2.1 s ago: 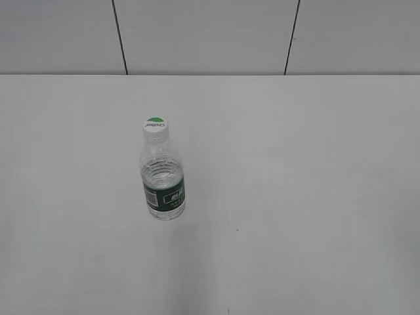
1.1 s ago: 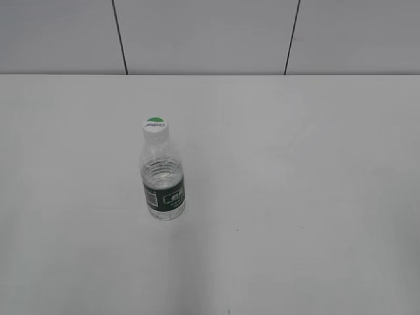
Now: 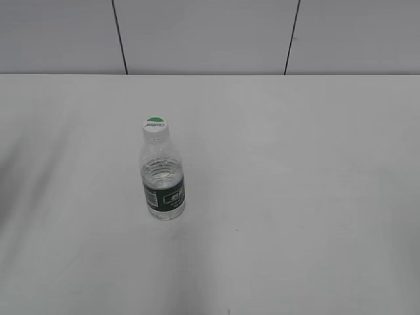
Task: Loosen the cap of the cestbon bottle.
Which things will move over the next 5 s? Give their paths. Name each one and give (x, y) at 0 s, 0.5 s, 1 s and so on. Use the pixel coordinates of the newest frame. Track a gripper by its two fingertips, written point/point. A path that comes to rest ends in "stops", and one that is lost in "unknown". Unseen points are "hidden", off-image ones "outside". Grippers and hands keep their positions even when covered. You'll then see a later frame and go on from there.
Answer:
clear water bottle with green label: (162, 173) (162, 173) (162, 173) (162, 173) (162, 173) (162, 173) (162, 173) (162, 172) (162, 171) (178, 166) (228, 152)
white and green bottle cap: (156, 127) (156, 127) (156, 127) (156, 127) (156, 127) (156, 127) (156, 127) (156, 127) (155, 124) (171, 117) (228, 106)
robot's left gripper: outside (40, 120)/(68, 129) (91, 134)/(112, 151) (139, 170)/(152, 191) (137, 163)/(152, 181) (138, 168)/(155, 192) (165, 168)/(176, 193) (178, 170)/(185, 193) (178, 174)/(183, 190) (184, 169)/(188, 186) (247, 153)/(251, 173)

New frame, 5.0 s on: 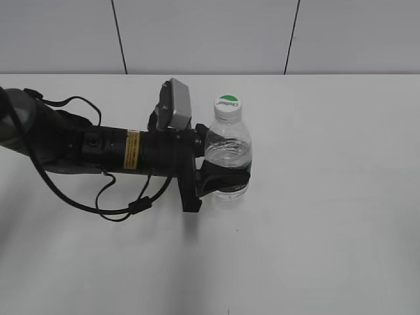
clear water bottle with green label: (228, 152) (230, 160) (231, 164) (231, 166) stops
white and green bottle cap: (228, 106) (232, 115) (233, 118) stops
robot's left gripper: (245, 156)/(249, 175) (247, 162)/(252, 180) (247, 172)/(252, 189) stops
robot's right gripper: outside outside outside outside (275, 66)/(319, 77) (220, 92)/(263, 98) (215, 111)/(254, 113) (215, 113)/(254, 115) (216, 122)/(252, 123) (221, 123)/(244, 124) (224, 126)/(242, 120)

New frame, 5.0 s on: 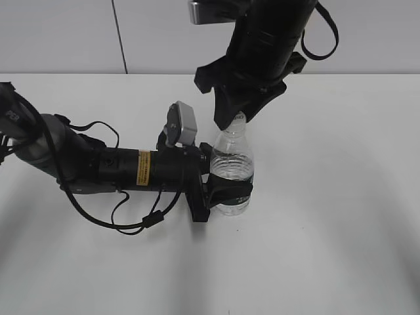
white and green bottle cap: (233, 120) (233, 121) (234, 121) (233, 121) (233, 119) (234, 114) (243, 102) (278, 87) (330, 105) (370, 151) (366, 156)
robot's right gripper: (224, 126)/(242, 120) (230, 132)/(234, 117) (238, 133)/(229, 117) (237, 135)/(222, 119) (237, 131)/(222, 115) (239, 128)/(224, 113) (245, 115)/(231, 98) (271, 100)/(271, 84) (344, 79)/(359, 76) (357, 153)/(373, 152) (353, 159)/(369, 157)

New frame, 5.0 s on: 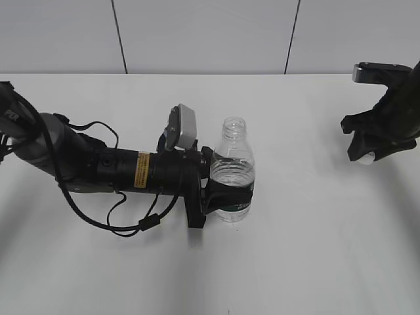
white and green bottle cap: (366, 156) (361, 172) (364, 175) (362, 182) (360, 186) stops
robot's left gripper: (249, 178)/(252, 196) (249, 178)/(252, 195) (249, 177)/(252, 195) (248, 177)/(252, 195) (248, 177)/(252, 195) (248, 176)/(253, 196) (251, 164)/(256, 189) (258, 109)/(264, 139) (228, 15)/(246, 40) outside (3, 64)/(46, 67)
robot's right gripper: (353, 159)/(369, 157) (349, 174)/(364, 174) (352, 178)/(368, 177) (352, 184)/(368, 183) (346, 185)/(375, 184) (346, 149)/(375, 149) (345, 138)/(374, 138) (349, 130)/(378, 131) (359, 62)/(390, 62) (370, 46)/(403, 46) (385, 46)/(419, 43)

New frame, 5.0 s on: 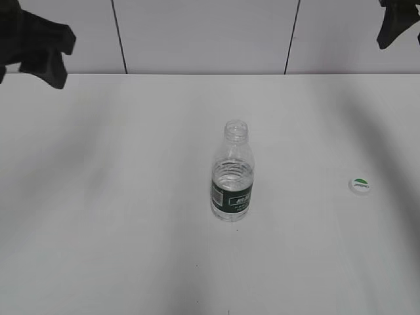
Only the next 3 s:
robot's left gripper: (12, 64)/(54, 67) outside/(2, 85) outside outside stops
robot's right gripper: (383, 47)/(417, 44) outside outside outside stops

